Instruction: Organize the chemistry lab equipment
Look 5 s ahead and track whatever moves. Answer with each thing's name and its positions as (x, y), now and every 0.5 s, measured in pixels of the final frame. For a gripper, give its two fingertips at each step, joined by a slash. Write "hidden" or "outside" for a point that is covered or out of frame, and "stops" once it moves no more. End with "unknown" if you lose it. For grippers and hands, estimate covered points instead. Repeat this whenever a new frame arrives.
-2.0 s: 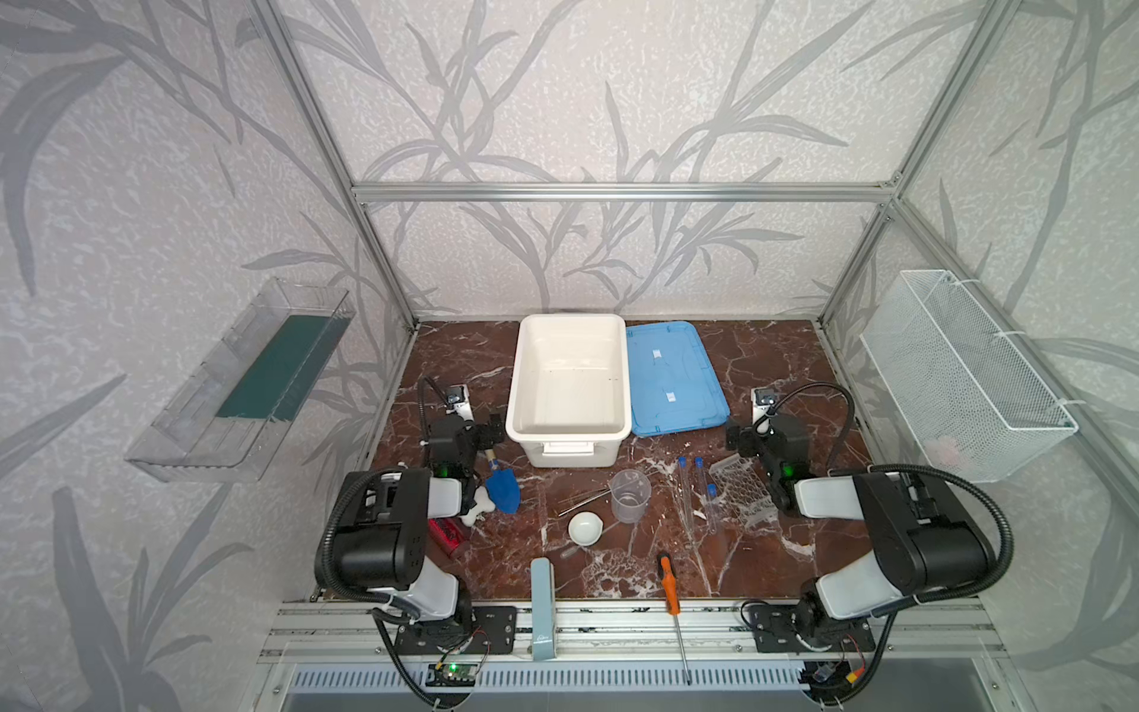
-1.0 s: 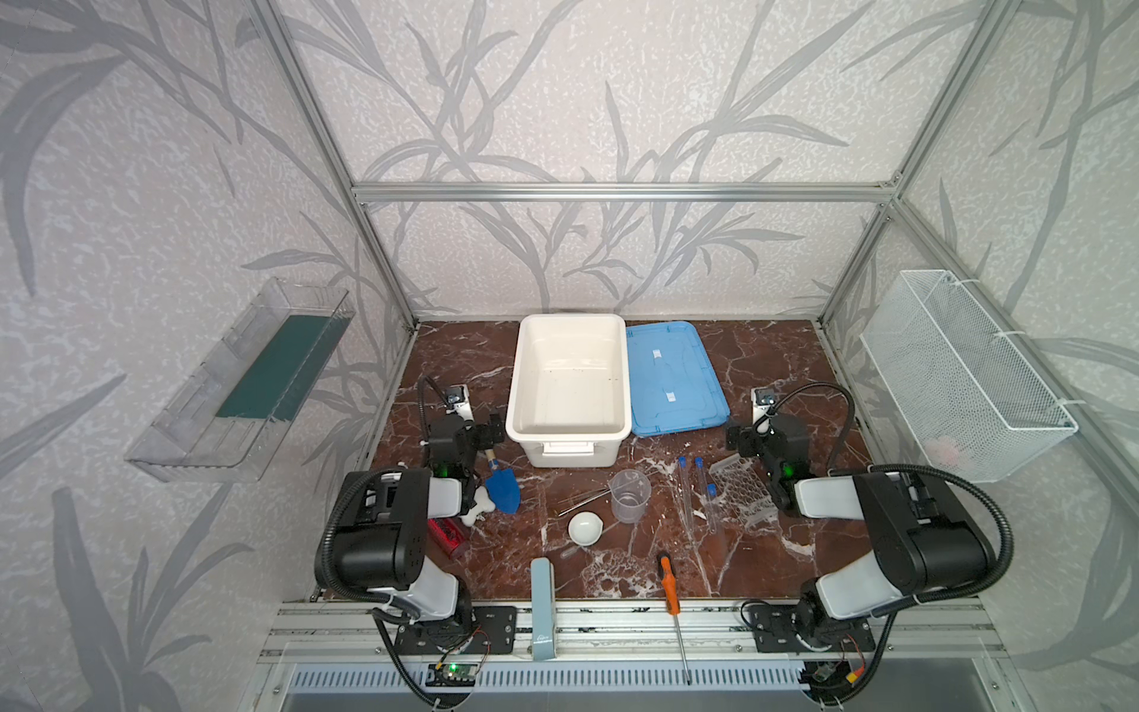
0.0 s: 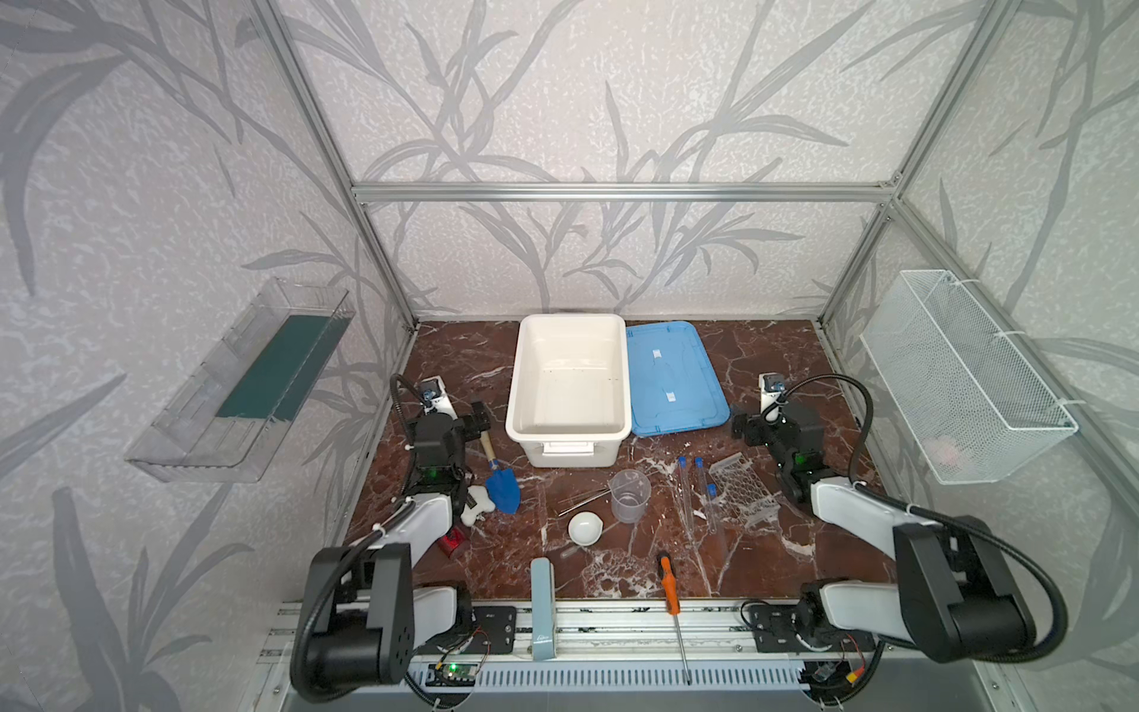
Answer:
robot's left gripper: (427, 407)/(473, 395) (432, 363)/(467, 340) (539, 355)/(572, 339) (667, 413)/(714, 423) (686, 447)/(718, 456) (678, 472)/(703, 479) (674, 484)/(694, 489) (672, 494)/(688, 498) (672, 502)/(684, 506) (674, 502)/(682, 504) (691, 471)/(699, 473)
robot's right gripper: (734, 406)/(779, 401) (753, 388)/(800, 394) (731, 422)/(769, 425) (749, 440)/(788, 448) (755, 446)/(788, 460) stops

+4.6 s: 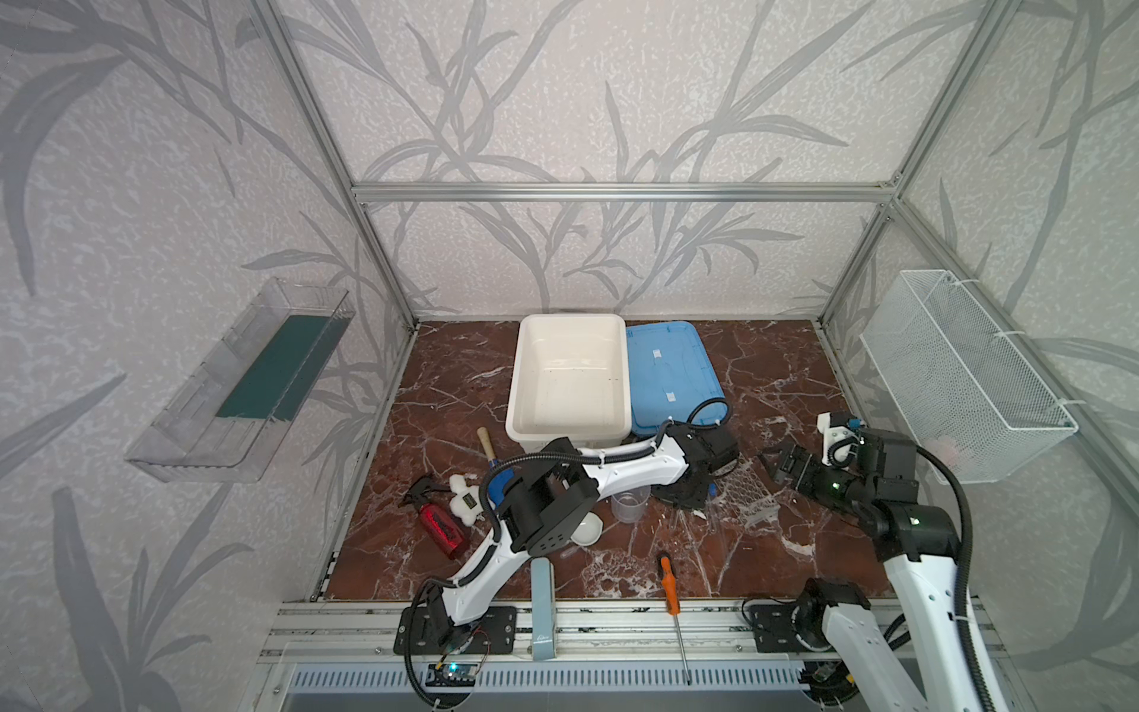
blue-capped test tube: hidden hidden (707, 442) (710, 445) (711, 447) (712, 449) (713, 450) (714, 452) (714, 452) (725, 451) (758, 448)
robot's left gripper: (675, 501)/(683, 503) (693, 466)/(700, 468) (703, 451)/(711, 454) (706, 458)/(713, 462) (706, 460)/(714, 463) (708, 463)/(715, 466) (700, 464)/(706, 469) (701, 465)/(707, 470) (701, 466)/(708, 471) (689, 451)/(728, 476) (702, 454)/(751, 461)
robot's right gripper: (760, 453)/(794, 471) (759, 446)/(790, 464) (744, 409)/(762, 419) (707, 413)/(725, 416) (709, 414)/(720, 415) (704, 420)/(721, 424) (714, 427)/(729, 431) (711, 433)/(721, 436) (709, 434)/(716, 436) (722, 430)/(729, 431) (758, 423)/(766, 424)

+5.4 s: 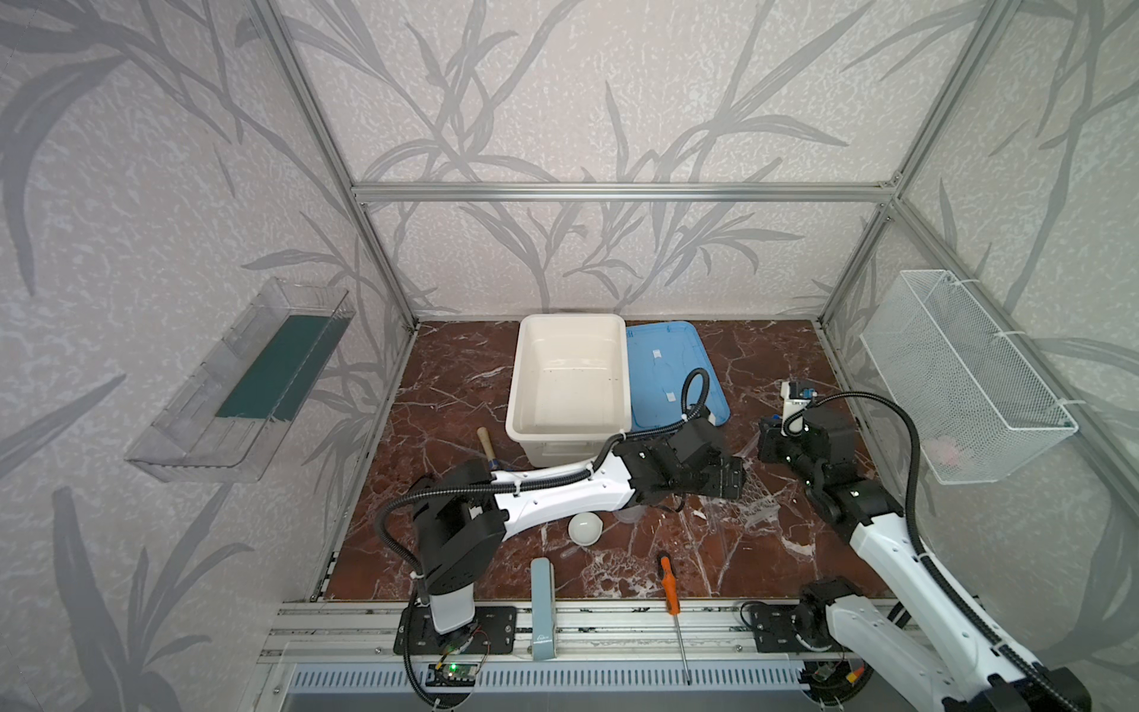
blue-capped test tube: (685, 491) (685, 491) (685, 491) (685, 491) hidden hidden hidden hidden hidden hidden (707, 450)
robot's left gripper: (696, 471)/(744, 476) (696, 472)/(744, 477) (695, 473)/(742, 479) (686, 473)/(731, 480) (696, 499)/(718, 504) (697, 501)/(715, 505) (693, 505)/(704, 508) (688, 508)/(696, 510) (685, 507)/(691, 509) (696, 486)/(701, 488) (699, 466)/(705, 468)
robot's right gripper: (761, 421)/(769, 421) (758, 430)/(767, 431) (754, 433)/(763, 433) (749, 436)/(796, 442) (782, 441)/(832, 459) (788, 456)/(839, 474) (790, 458)/(842, 476) (790, 458)/(843, 476) (791, 459)/(843, 477) (763, 454)/(808, 464) (723, 417)/(751, 425)

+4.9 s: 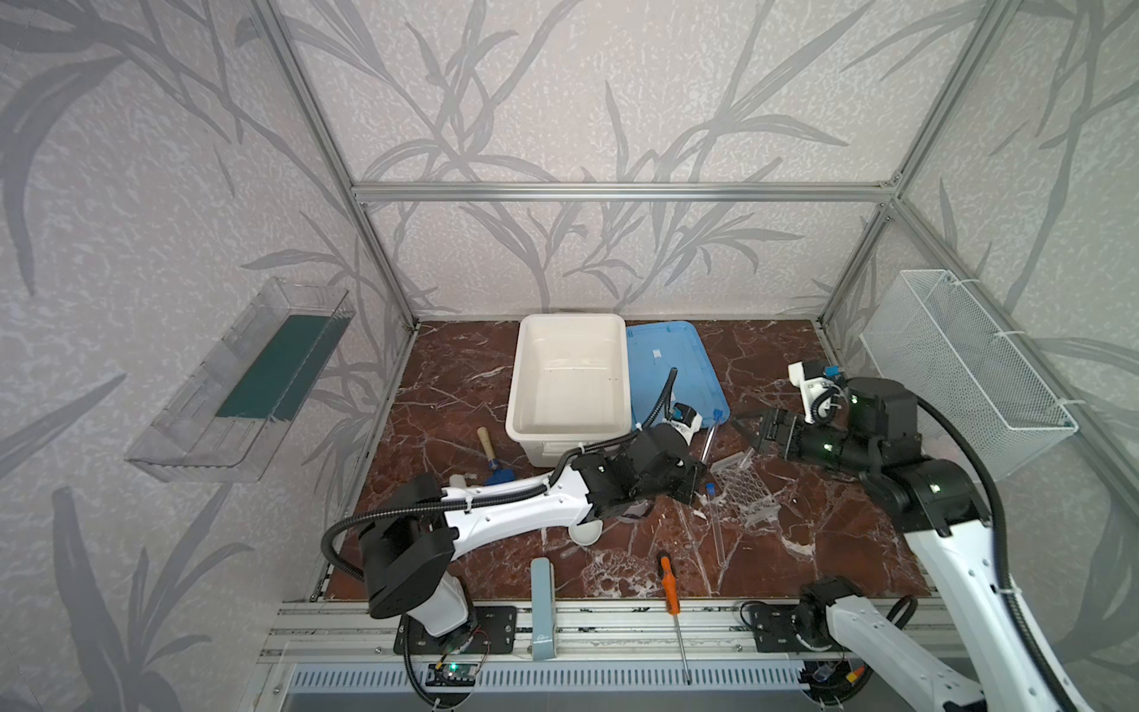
blue-capped test tube: (707, 450) (707, 449) (707, 450) (711, 451) (740, 455) (777, 466) (773, 464) (769, 463) (764, 467) stops
robot's left gripper: (700, 467)/(705, 470) (698, 468)/(703, 471) (699, 468)/(704, 470) (698, 470)/(705, 473) (685, 459)/(728, 477) (694, 470)/(739, 483) (709, 477)/(755, 490) (706, 478)/(752, 491) (705, 479)/(751, 492) (692, 482)/(738, 495) (699, 509)/(734, 524)
robot's right gripper: (731, 419)/(761, 426) (703, 415)/(722, 420) (702, 419)/(714, 422) (704, 427)/(711, 428) (740, 428)/(748, 428) (777, 446)/(786, 446) (778, 438)/(787, 439) (772, 435)/(781, 435) (766, 438)/(775, 438) (759, 445)/(791, 444) (796, 432)/(851, 448)

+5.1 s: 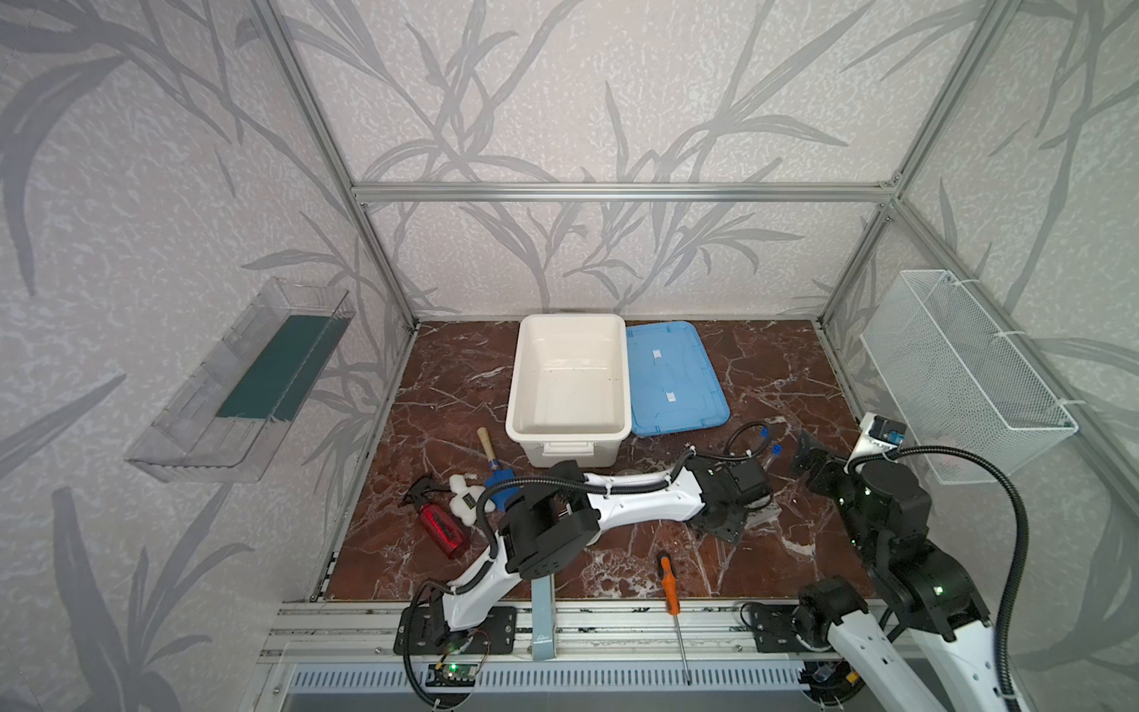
blue-capped test tube: (715, 520) (715, 520) (715, 520) hidden hidden (712, 465) (713, 467) (714, 470) (721, 468) (749, 472) (782, 478)
robot's left gripper: (698, 514)/(731, 529) (699, 524)/(716, 532) (684, 528)/(697, 535) (683, 532)/(689, 535) (693, 510)/(699, 513) (705, 485)/(711, 489) (704, 487)/(710, 492) (702, 488)/(708, 493) (695, 482)/(722, 502) (703, 476)/(748, 506) (713, 499)/(757, 525)
robot's right gripper: (801, 432)/(856, 449) (809, 449)/(866, 466) (816, 449)/(874, 466) (812, 449)/(869, 465) (787, 447)/(841, 457) (739, 429)/(775, 426) (716, 438)/(731, 436) (707, 453)/(715, 452) (712, 455)/(718, 454) (761, 452)/(770, 451) (785, 450)/(794, 450)

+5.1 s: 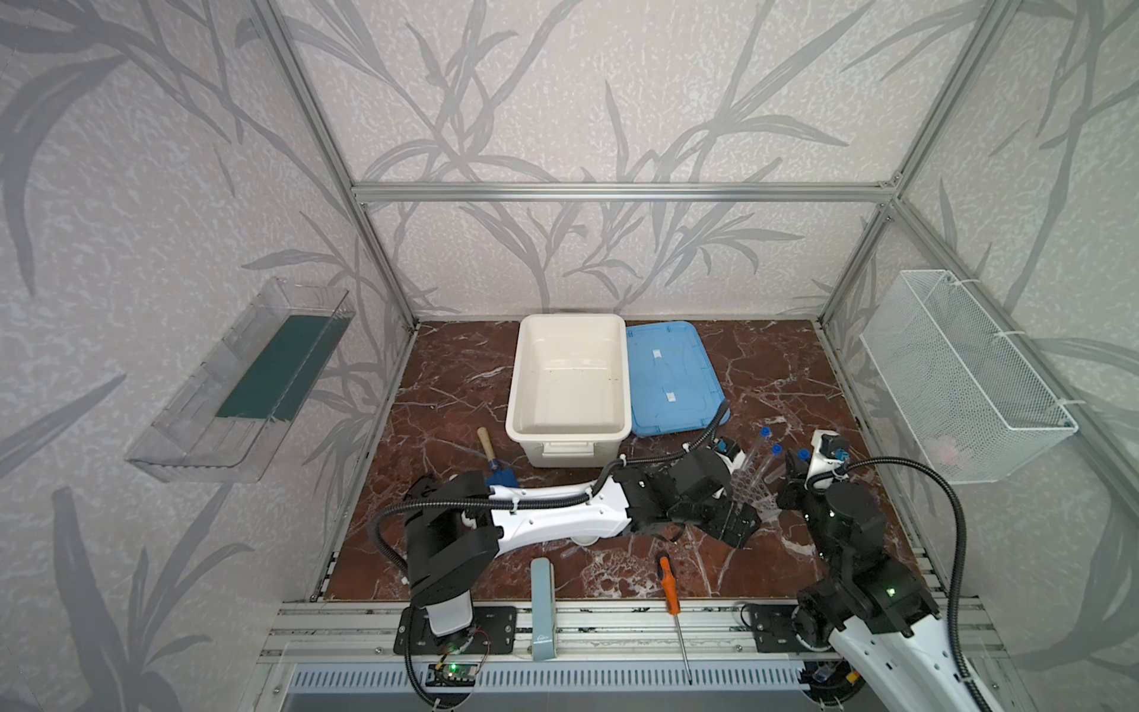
white plastic bin: (569, 388) (569, 388) (569, 388) (569, 388) (569, 388) (569, 388) (569, 388) (569, 388) (565, 387) (554, 379) (545, 372)
robot's left gripper: (715, 499)/(759, 524) (718, 502)/(761, 527) (717, 502)/(761, 527) (719, 501)/(763, 526) (709, 490)/(753, 515) (618, 361)/(666, 368) (501, 351)/(544, 335) (500, 373)/(528, 366) (505, 382)/(515, 378) (506, 385)/(512, 379) (510, 403)/(513, 394)
robot's right gripper: (788, 452)/(797, 453) (788, 459)/(798, 460) (788, 464)/(797, 465) (784, 469)/(796, 471) (776, 467)/(822, 477) (775, 423)/(829, 428) (701, 380)/(745, 370) (645, 386)/(682, 375) (644, 393)/(683, 382) (631, 405)/(668, 392) (620, 411)/(656, 399)

